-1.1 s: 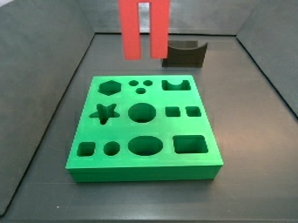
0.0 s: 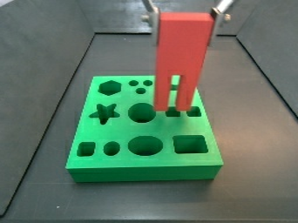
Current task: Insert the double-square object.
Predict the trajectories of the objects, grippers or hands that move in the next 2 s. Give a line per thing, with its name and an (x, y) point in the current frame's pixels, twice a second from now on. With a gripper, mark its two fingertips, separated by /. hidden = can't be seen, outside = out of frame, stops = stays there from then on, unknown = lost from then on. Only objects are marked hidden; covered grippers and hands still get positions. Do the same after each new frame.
red double-square peg: (180, 61) (190, 67) (194, 76) (199, 87) (202, 94)
green shape-hole board: (144, 125) (144, 125) (144, 125) (151, 126) (156, 126)
robot gripper: (155, 44)/(210, 45) (166, 51)/(220, 52) (172, 61)/(223, 61) (178, 75)/(226, 74) (182, 83)/(228, 82)

